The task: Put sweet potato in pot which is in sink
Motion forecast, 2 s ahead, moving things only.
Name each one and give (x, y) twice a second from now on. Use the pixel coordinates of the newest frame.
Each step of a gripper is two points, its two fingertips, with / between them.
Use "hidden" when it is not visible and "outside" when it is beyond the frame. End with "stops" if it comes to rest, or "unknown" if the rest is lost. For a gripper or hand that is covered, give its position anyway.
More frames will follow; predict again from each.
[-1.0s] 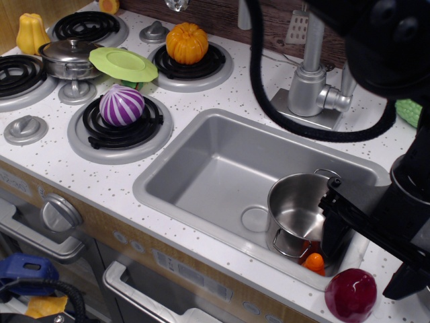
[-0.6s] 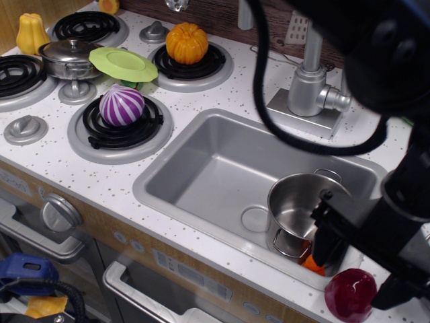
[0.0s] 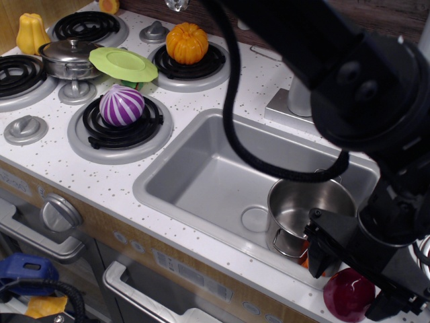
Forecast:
dark red sweet potato: (349, 295) (346, 294) (334, 286) (329, 225) (317, 203)
black robot gripper: (315, 275)/(372, 317) (315, 283)/(364, 322) (306, 273)/(352, 314) (306, 213)/(344, 250) (294, 168)/(325, 203)

